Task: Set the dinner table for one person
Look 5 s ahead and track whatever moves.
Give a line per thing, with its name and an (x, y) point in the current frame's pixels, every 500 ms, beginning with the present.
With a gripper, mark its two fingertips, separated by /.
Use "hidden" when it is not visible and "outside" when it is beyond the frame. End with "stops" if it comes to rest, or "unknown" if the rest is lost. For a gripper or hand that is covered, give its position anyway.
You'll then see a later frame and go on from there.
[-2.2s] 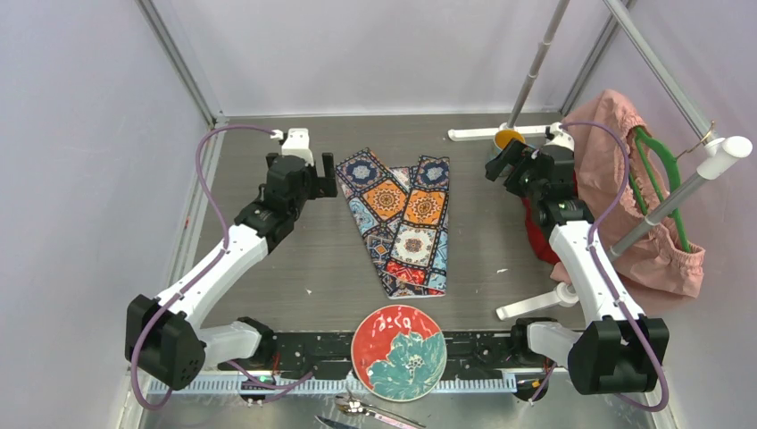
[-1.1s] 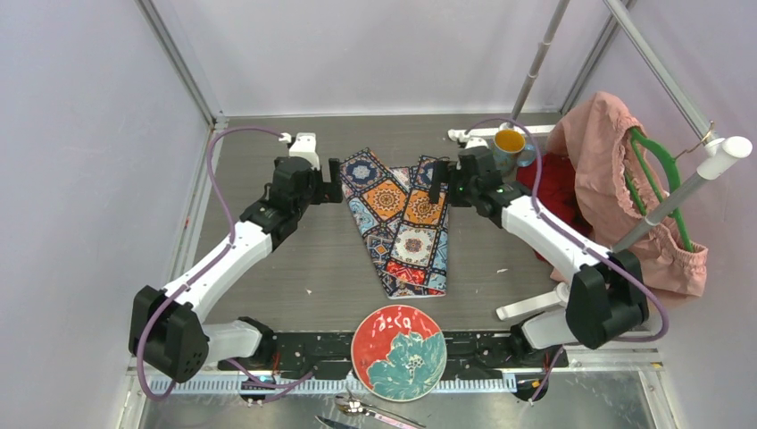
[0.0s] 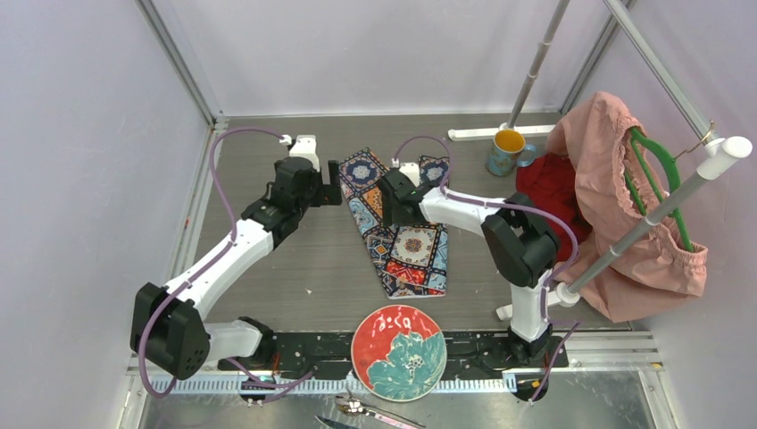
patterned tile placemat: (401, 222) (402, 222) (404, 222) (409, 224) (419, 226) (426, 226) stops
robot's right gripper: (392, 221)/(416, 220) (399, 225)/(416, 225) (412, 228)/(414, 228) (428, 231)/(428, 231) (467, 242)/(468, 242) (492, 235)/(493, 235) (470, 210)/(487, 215) (451, 238)/(468, 243) (444, 239)/(460, 244) (449, 240)/(455, 241) (446, 239)/(447, 239)

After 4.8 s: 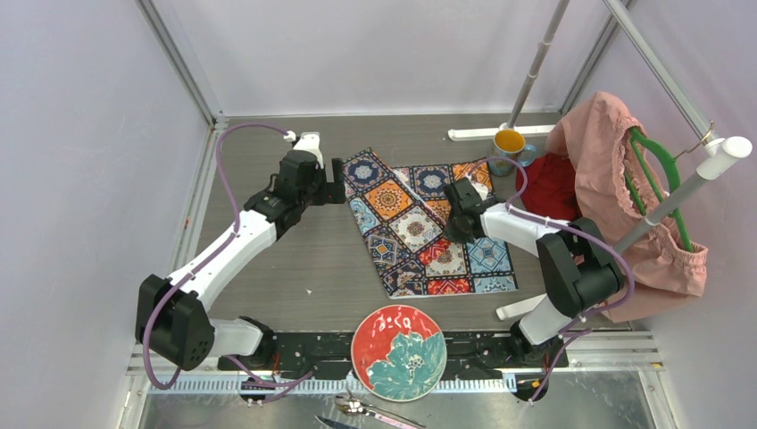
robot's left gripper: (309, 187)/(343, 187) (308, 187)/(342, 186) (304, 184)/(338, 183) (307, 185)/(341, 184) (324, 173)/(358, 173) (344, 178)/(373, 177) (339, 173)/(369, 173) stops
robot's right gripper: (449, 239)/(449, 239) (423, 241)/(423, 241) (382, 245)/(382, 245) (416, 223)/(418, 223) (437, 225)/(458, 226) (456, 231)/(474, 236) (446, 239)/(462, 244) (444, 238)/(460, 244) (440, 235)/(455, 241) (443, 236)/(445, 237) (435, 239)/(435, 239)

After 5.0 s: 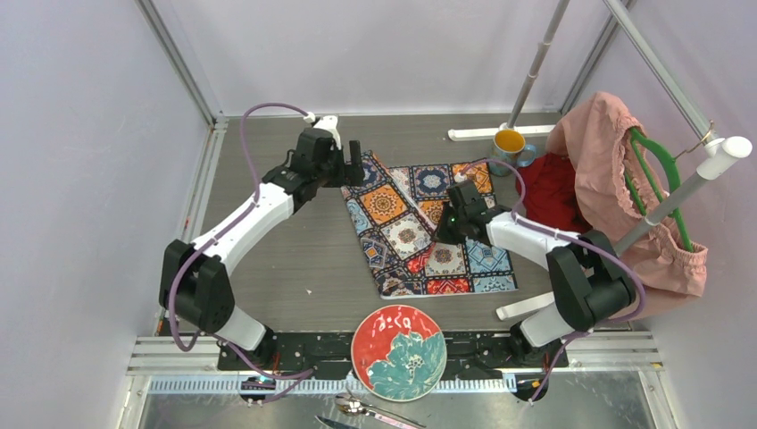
patterned tile placemat: (427, 228) (426, 228) (422, 229) (415, 231) (402, 232) (397, 233) stops
robot's left gripper: (332, 173)/(363, 173) (315, 169)/(348, 169) (302, 170)/(337, 169) (299, 171)/(335, 170) (295, 171)/(331, 170) (294, 172)/(331, 170) (292, 178)/(328, 177) (300, 185)/(335, 184) (310, 195)/(329, 194) (315, 210)/(332, 209) (318, 217)/(334, 213)
robot's right gripper: (432, 239)/(432, 239) (388, 243)/(388, 243) (344, 257)/(344, 257) (319, 270)/(319, 270) (306, 284)/(307, 284) (301, 288)/(315, 281) (344, 254)/(370, 246) (368, 235)/(399, 229) (390, 227)/(422, 225) (403, 226)/(434, 225) (406, 227)/(438, 227)

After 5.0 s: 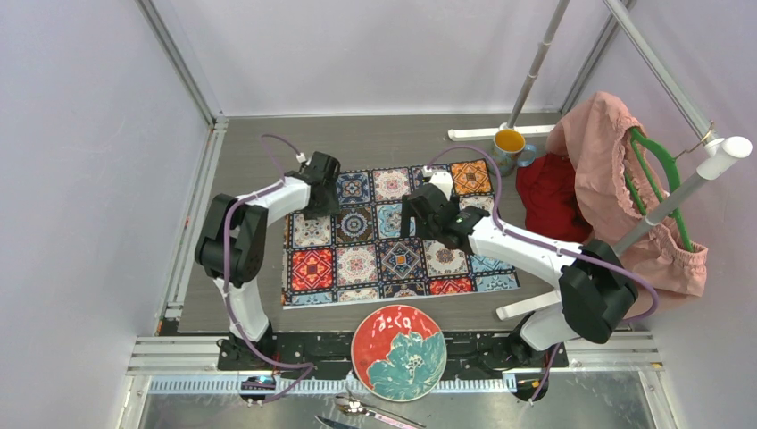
robot's left gripper: (317, 217)/(333, 214) (316, 211)/(331, 208) (314, 200)/(330, 197) (312, 198)/(339, 193) (310, 184)/(342, 180) (309, 182)/(343, 180) (310, 182)/(344, 181) (311, 182)/(345, 182) (311, 182)/(346, 181) (306, 180)/(341, 179) (242, 152)/(284, 143)
robot's right gripper: (406, 227)/(438, 227) (413, 227)/(444, 228) (418, 225)/(450, 227) (421, 225)/(454, 228) stops

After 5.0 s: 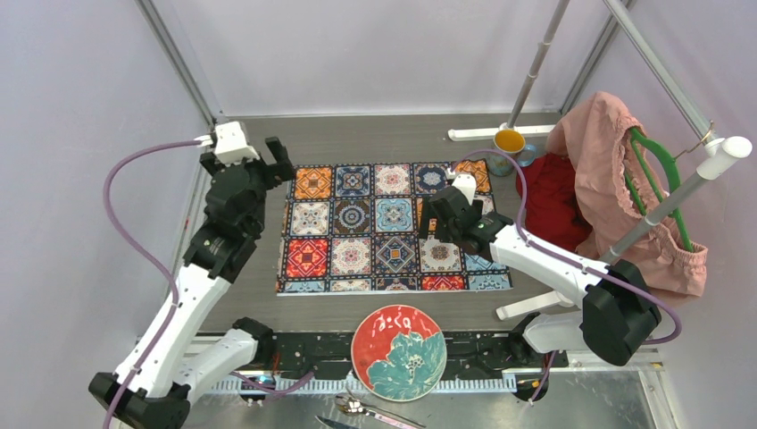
robot's left gripper: (244, 156)/(286, 146) (263, 173)/(302, 166) (274, 176)/(311, 171) stops

